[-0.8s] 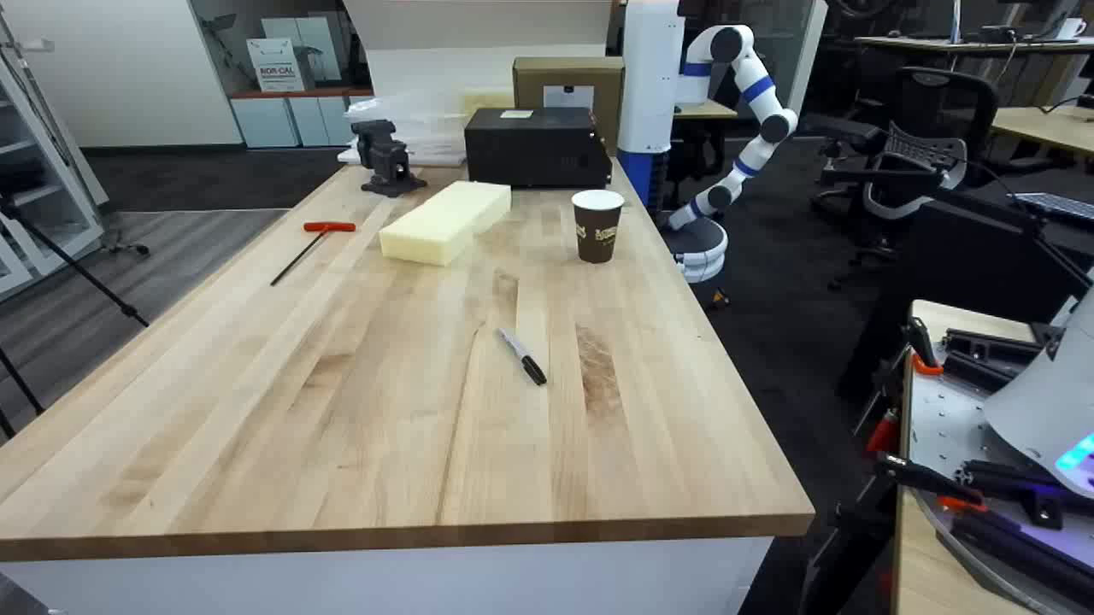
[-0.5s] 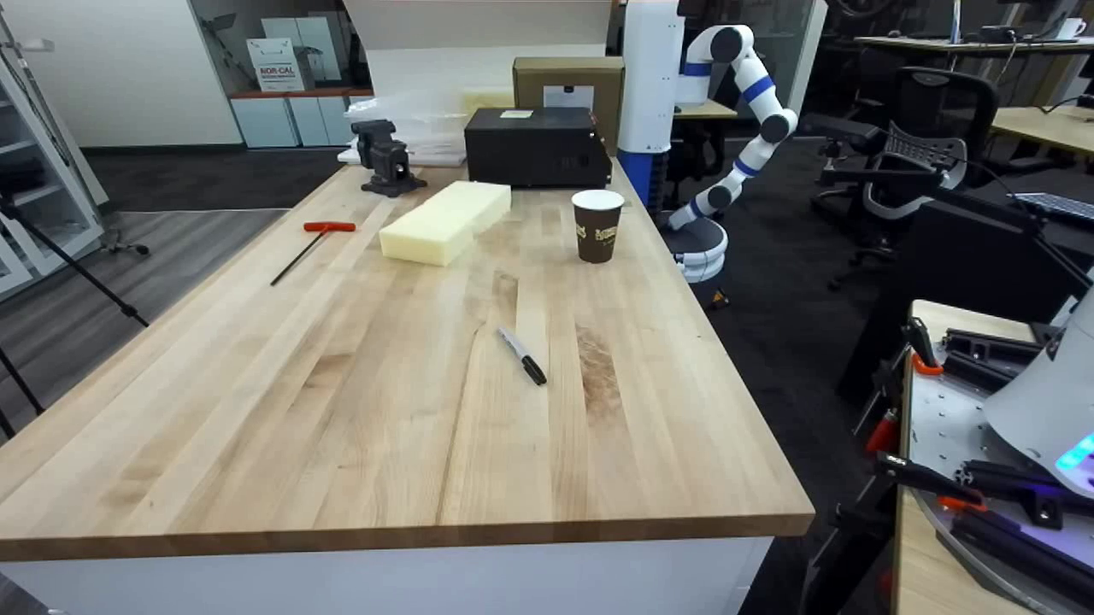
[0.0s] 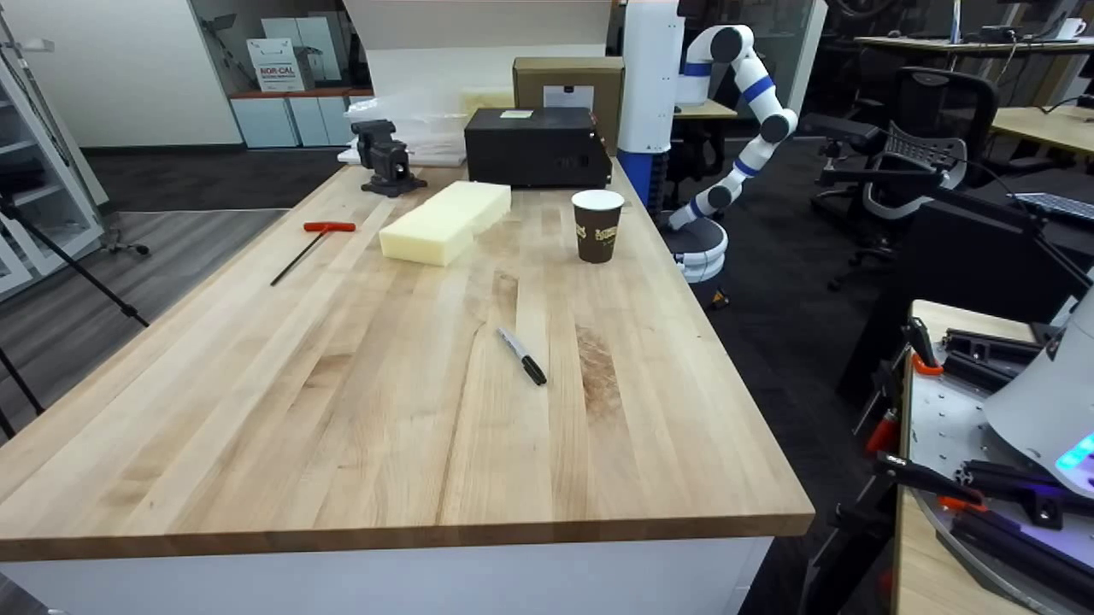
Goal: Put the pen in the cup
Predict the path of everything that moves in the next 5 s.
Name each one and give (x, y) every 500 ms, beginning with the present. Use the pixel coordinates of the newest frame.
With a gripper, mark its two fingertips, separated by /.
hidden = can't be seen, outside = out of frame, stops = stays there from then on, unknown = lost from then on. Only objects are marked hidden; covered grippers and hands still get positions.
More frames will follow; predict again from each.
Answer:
grey marker pen with black cap: (523, 355) (523, 355) (523, 355) (523, 355) (523, 355) (523, 355) (523, 355) (523, 355) (525, 356) (530, 323) (536, 257)
gripper: (693, 26)/(688, 18) (700, 67)/(700, 65) (631, 147)/(618, 166) (587, 208)/(565, 236) (583, 205)/(558, 232) (567, 225)/(530, 253) (543, 290)/(493, 318) (533, 326)/(491, 349) (522, 341)/(505, 351) (521, 328)/(515, 332) (527, 234)/(521, 238)

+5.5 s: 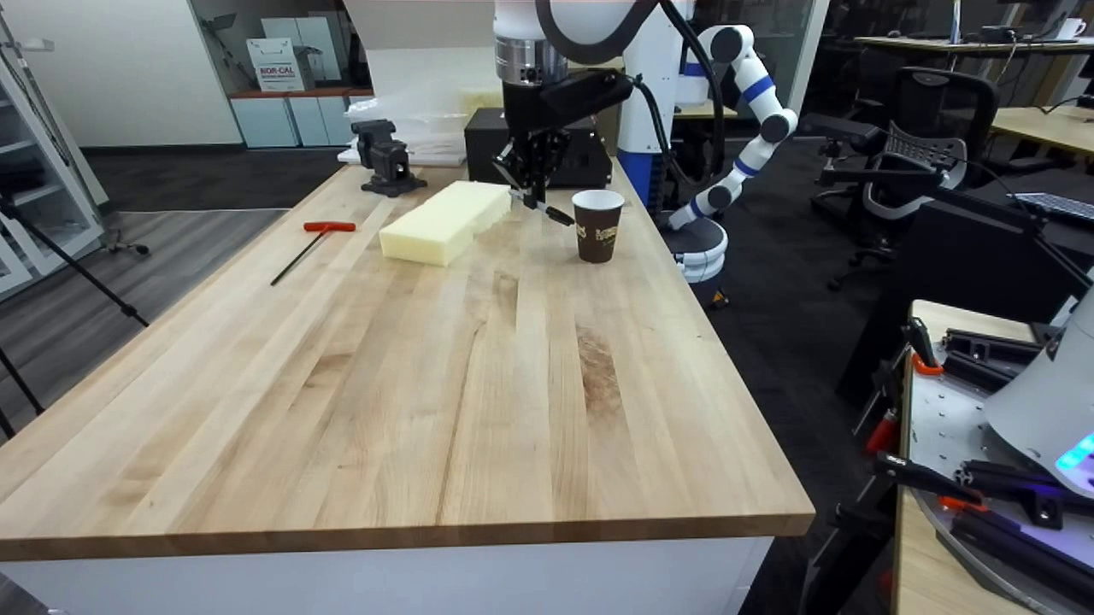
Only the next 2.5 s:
grey marker pen with black cap: (542, 207) (555, 190) (562, 173) (566, 170) (581, 177) (591, 204)
gripper: (537, 201)/(531, 204) (550, 185)/(545, 188) (562, 164)/(557, 166) (557, 164)/(552, 166) (578, 165)/(573, 168) (590, 137)/(566, 145)

